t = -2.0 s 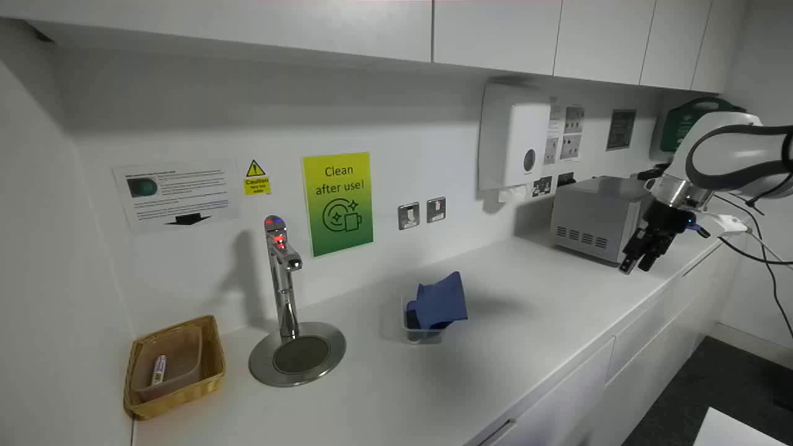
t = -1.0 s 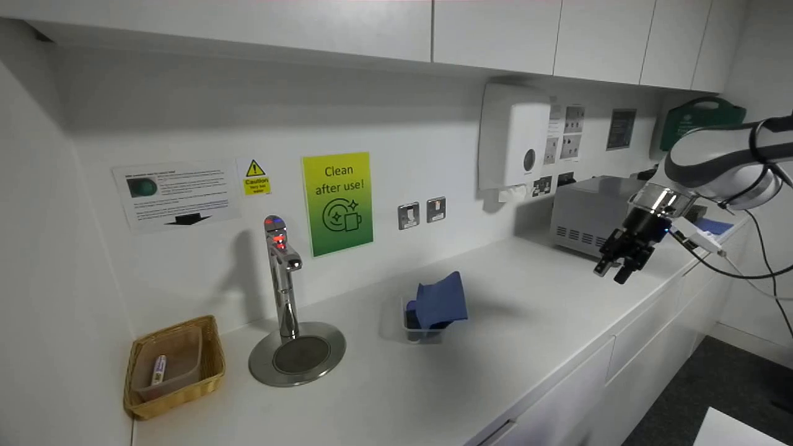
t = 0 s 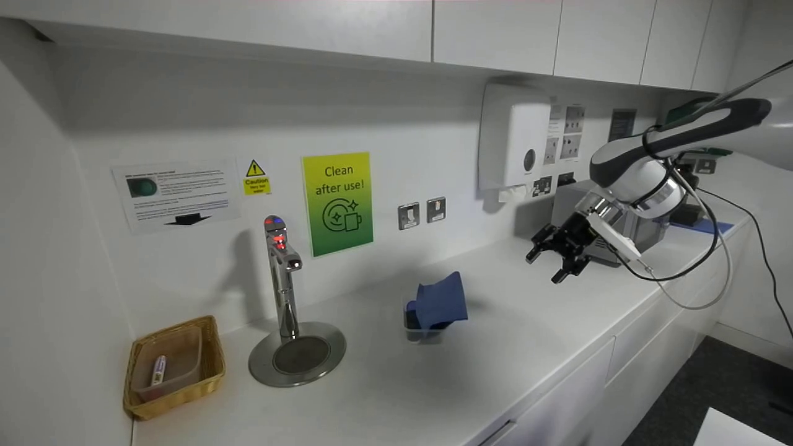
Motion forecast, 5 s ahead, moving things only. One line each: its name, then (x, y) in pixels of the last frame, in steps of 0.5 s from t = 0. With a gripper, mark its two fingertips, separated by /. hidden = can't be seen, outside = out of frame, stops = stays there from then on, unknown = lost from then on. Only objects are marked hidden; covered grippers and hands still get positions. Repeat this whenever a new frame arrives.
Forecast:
gripper: (552, 282)/(528, 264) (540, 287)/(516, 267) (513, 291)/(488, 271) (499, 287)/(475, 266) (493, 283)/(470, 264) (485, 281)/(462, 262) (475, 284)/(453, 264) (469, 284)/(447, 264) (461, 285)/(440, 264) (449, 293)/(430, 273) (436, 287)/(429, 279)

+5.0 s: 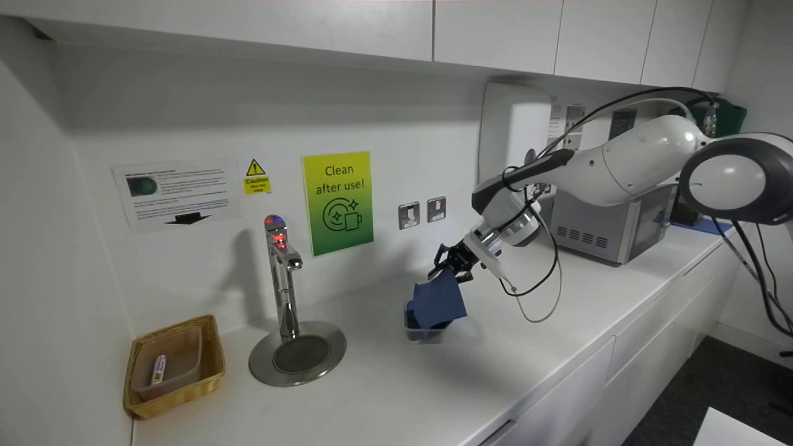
blue cloth: (439, 300) (441, 296) (454, 269) (483, 248) (517, 241) (545, 245) (557, 247) (542, 260) (521, 277) stops
gripper: (436, 287)/(429, 279) (433, 278)/(433, 277) (443, 245)/(442, 245) (468, 220)/(468, 219) (502, 214)/(501, 214) (526, 222)/(525, 222) (538, 227)/(537, 228) (517, 228)/(515, 231) (498, 259)/(486, 267) (495, 283)/(475, 285) (503, 281)/(479, 274)

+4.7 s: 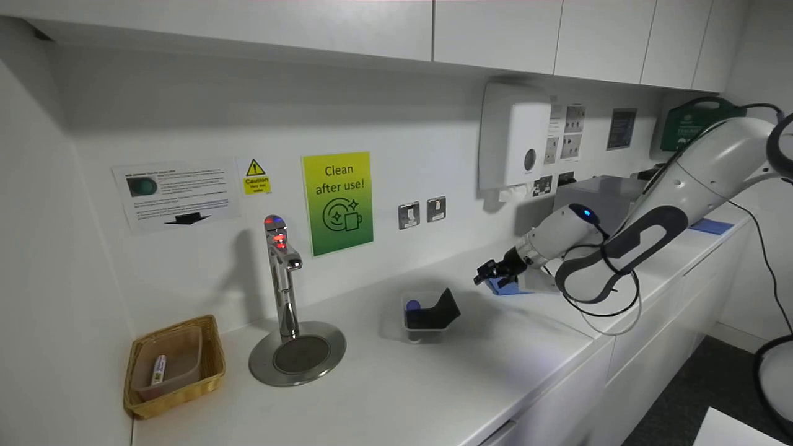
gripper: (497, 285)/(474, 282) (513, 270)/(487, 258) (549, 238)/(521, 223) (555, 233)/(527, 218) (555, 236)/(528, 220) (558, 246)/(535, 229) (557, 262)/(537, 248) (548, 266)/(531, 253) (539, 268)/(523, 255) (529, 269)/(513, 257) (526, 277)/(517, 271)

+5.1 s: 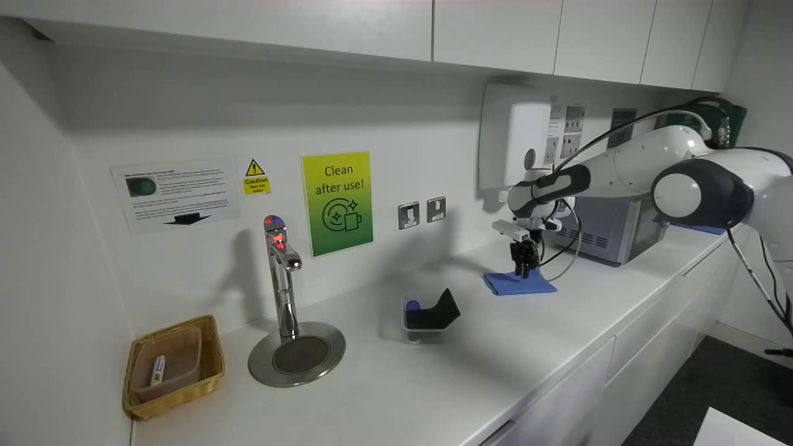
blue cloth: (519, 281) (519, 281) (516, 282) (507, 285) (495, 287) (485, 291) (478, 294) (480, 301) (494, 311) (511, 314) (530, 309)
gripper: (524, 279)/(518, 275) (522, 282)/(521, 282) (520, 283)/(520, 282) (509, 285)/(509, 285) (499, 287)/(499, 287) (486, 289)/(486, 289) (477, 293)/(477, 293) (479, 299)/(479, 299) (497, 309)/(496, 309) (509, 313)/(509, 313) (532, 308)/(531, 308)

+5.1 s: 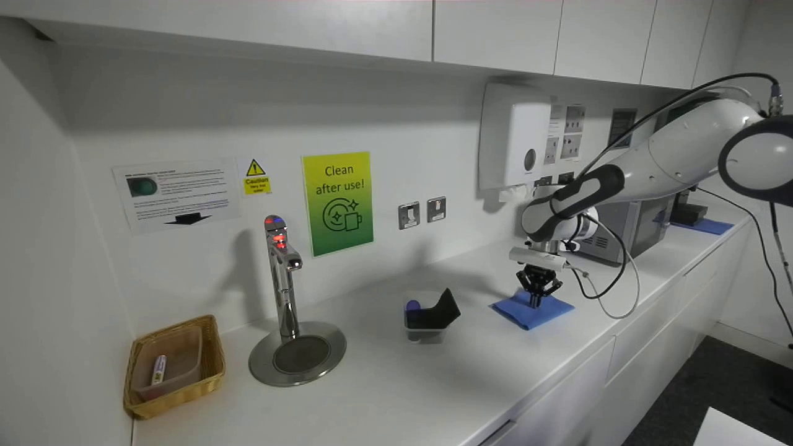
blue cloth: (533, 308) (552, 300) (558, 295) (558, 295) (558, 295) (558, 295) (558, 295) (558, 294) (558, 290) (553, 282) (543, 274)
gripper: (535, 306)/(535, 306) (557, 297)/(557, 297) (557, 279)/(557, 279) (547, 264)/(547, 264) (540, 267)/(540, 267) (546, 288)/(546, 288) (553, 295)/(552, 295) (558, 298)/(558, 298) (557, 293)/(557, 293) (552, 283)/(552, 283) (541, 275)/(541, 275)

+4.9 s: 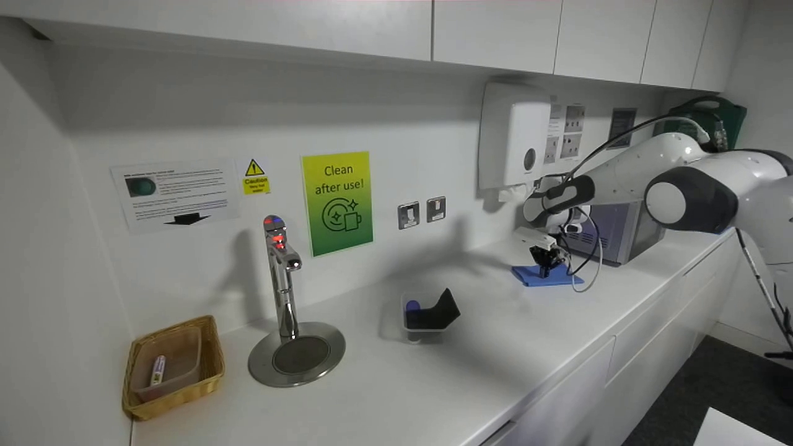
blue cloth: (546, 275) (534, 270) (533, 270) (533, 270) (533, 270) (533, 270) (536, 270) (537, 269) (529, 267) stops
gripper: (544, 277)/(544, 277) (528, 272)/(528, 272) (507, 272)/(507, 272) (510, 264)/(510, 264) (527, 250)/(526, 249) (534, 270)/(533, 270) (541, 277)/(541, 277) (541, 275)/(541, 275) (530, 272)/(530, 272) (515, 272)/(515, 272) (517, 269)/(516, 269)

